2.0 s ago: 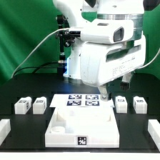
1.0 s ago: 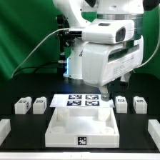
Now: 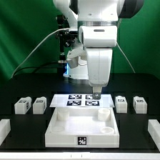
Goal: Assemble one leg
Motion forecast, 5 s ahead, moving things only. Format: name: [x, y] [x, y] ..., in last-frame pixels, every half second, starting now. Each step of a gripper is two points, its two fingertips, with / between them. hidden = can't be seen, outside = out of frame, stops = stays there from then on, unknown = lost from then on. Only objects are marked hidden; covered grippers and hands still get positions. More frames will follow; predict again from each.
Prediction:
white square tabletop: [82, 127] [82, 127] [82, 127] [85, 128] [99, 131] [113, 134] [121, 138] stops
robot gripper: [97, 99]/[98, 87] [86, 114]/[85, 101] [82, 118]/[81, 109] [84, 116]/[84, 113] [95, 118]/[95, 115] [106, 121]/[105, 118] [113, 125]/[112, 122] [114, 126]/[113, 122] [114, 129]/[112, 119] [114, 131]/[111, 116] [118, 123]/[122, 109]

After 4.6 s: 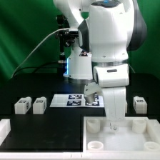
white table leg with tags: [140, 105] [140, 105] [140, 105] [140, 105] [140, 105] [140, 105] [140, 105] [141, 105] [144, 104] [144, 104] [149, 88]
robot gripper: [114, 132]/[111, 116] [119, 121]/[125, 107] [123, 111]/[140, 101] [127, 107]/[158, 101] [131, 106]/[159, 103] [135, 103]/[159, 102] [132, 106]/[159, 106] [133, 107]/[158, 107] [138, 107]/[151, 107] [138, 107]/[151, 107] [142, 90]/[156, 89]

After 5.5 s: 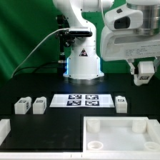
white table leg with tags: [144, 73] [144, 79] [146, 89] [148, 98] [149, 109] [151, 119] [152, 128] stops
robot gripper: [136, 72]/[152, 71] [135, 76]/[153, 74] [137, 85]/[155, 83] [138, 94]/[158, 91] [140, 104]/[158, 102] [141, 115]/[159, 113] [141, 124]/[159, 122] [133, 124]/[159, 123] [131, 124]/[159, 123] [132, 119]/[159, 118] [130, 115]/[159, 114]

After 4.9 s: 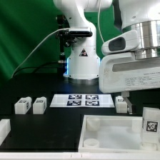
white table leg with tags: [151, 128] [150, 128] [147, 127] [145, 127] [148, 129] [153, 130] [155, 130] [155, 130] [154, 130] [152, 130] [154, 130]
robot gripper: [133, 113]/[159, 112] [128, 120]/[159, 119] [129, 124]/[159, 123] [134, 123]/[153, 124] [136, 122]/[153, 129] [141, 121]/[154, 134] [148, 120]/[159, 132] [134, 125]/[159, 125] [140, 126]/[159, 126] [140, 124]/[159, 128] [143, 122]/[157, 134]

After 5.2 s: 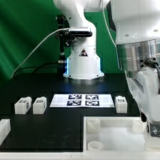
white table leg with tags: [154, 130] [155, 131] [152, 130] [150, 130] [152, 131] [153, 131] stops
robot gripper: [144, 121]/[156, 136] [142, 122]/[159, 132] [140, 123]/[159, 129] [138, 125]/[159, 127] [140, 125]/[156, 132] [140, 122]/[150, 136] [138, 121]/[155, 136] [132, 122]/[159, 131] [128, 127]/[159, 129] [133, 127]/[157, 130] [140, 126]/[154, 132]

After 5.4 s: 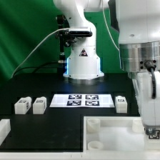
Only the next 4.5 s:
robot gripper: [146, 125]/[151, 134] [143, 126]/[154, 133] [139, 127]/[157, 131] [136, 128]/[159, 130] [143, 127]/[159, 132] [147, 127]/[158, 136] [148, 128]/[154, 141] [157, 122]/[159, 139] [148, 122]/[159, 134] [141, 128]/[159, 133]

